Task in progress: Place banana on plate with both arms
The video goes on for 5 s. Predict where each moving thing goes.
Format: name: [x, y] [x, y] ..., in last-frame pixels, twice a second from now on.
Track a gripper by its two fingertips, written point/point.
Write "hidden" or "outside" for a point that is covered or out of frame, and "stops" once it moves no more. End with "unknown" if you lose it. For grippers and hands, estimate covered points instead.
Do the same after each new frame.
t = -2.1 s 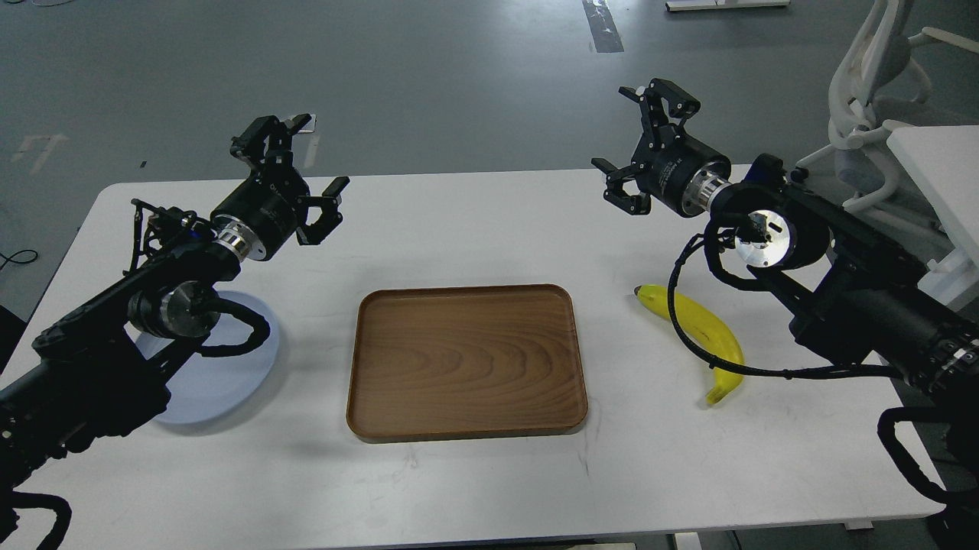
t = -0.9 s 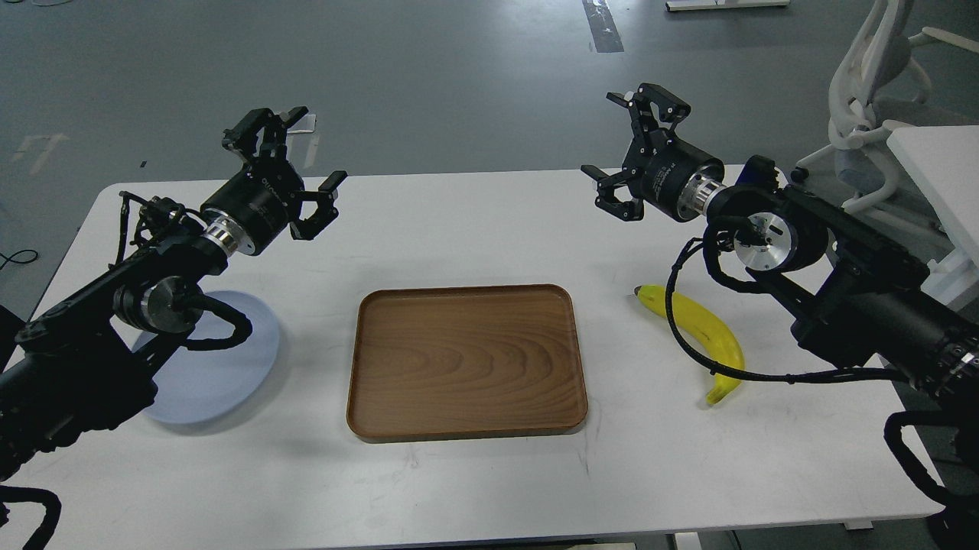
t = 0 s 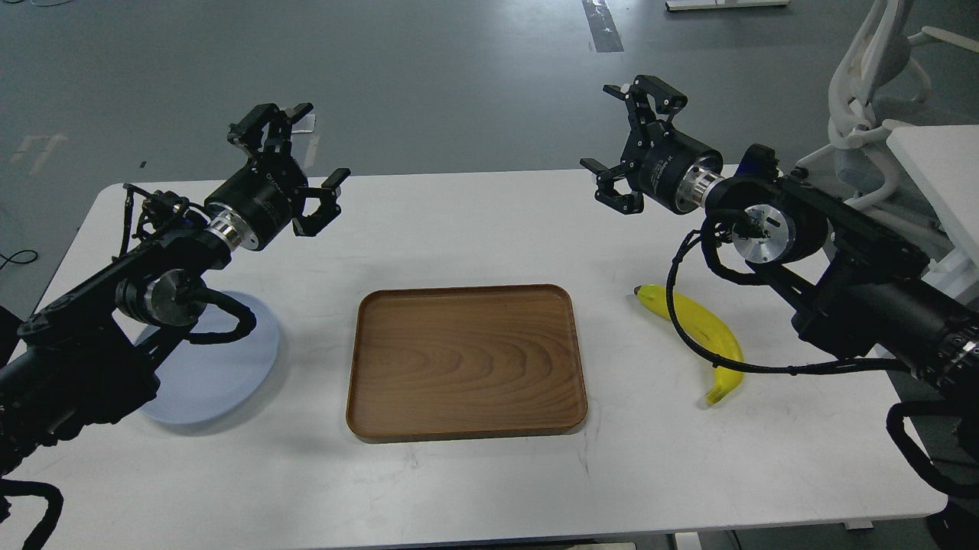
light blue plate: [202, 357] [202, 357] [202, 357] [202, 357] [202, 357] [205, 356] [212, 357] [239, 339] [371, 286] [463, 329] [475, 350]
robot's left gripper: [302, 101]/[340, 160] [327, 112]/[343, 171] [314, 136]/[280, 162] [206, 245]/[152, 245] [165, 318]/[108, 320] [157, 345]/[133, 347] [148, 346]/[148, 346] [157, 317]/[157, 317] [321, 251]/[321, 251] [419, 276]/[419, 276] [427, 303]/[427, 303]
robot's right gripper: [609, 90]/[586, 156] [611, 89]/[587, 156] [628, 95]/[603, 160] [645, 99]/[618, 163] [645, 102]/[618, 166] [645, 103]/[618, 167] [646, 109]/[619, 173] [653, 103]/[625, 167] [664, 72]/[633, 139] [680, 58]/[645, 125] [680, 59]/[646, 126]

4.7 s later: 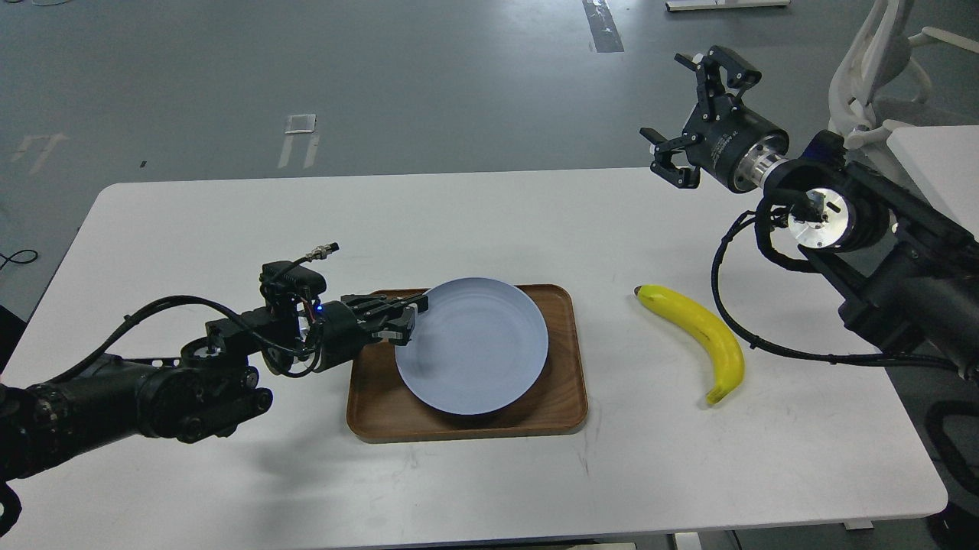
yellow banana: [701, 335] [701, 335] [701, 335] [701, 335] [701, 335] [687, 318] [605, 302] [512, 316] [505, 330] [499, 335] [496, 339]
robot's left gripper: [425, 299]/[425, 299] [445, 312]/[412, 299] [448, 182]/[414, 195] [356, 31]/[379, 99] [326, 39]/[352, 104] [326, 48]/[351, 112] [330, 55]/[354, 118] [315, 50]/[339, 113] [308, 48]/[333, 113] [313, 50]/[337, 114] [315, 46]/[342, 111]
robot's right gripper: [680, 58]/[646, 126] [681, 59]/[647, 126] [689, 66]/[657, 133] [665, 180]/[694, 214] [671, 307]/[713, 292] [690, 339]/[692, 338] [581, 283]/[581, 283] [491, 314]/[491, 314] [497, 339]/[508, 315] [474, 321]/[503, 278] [532, 114]/[566, 140]

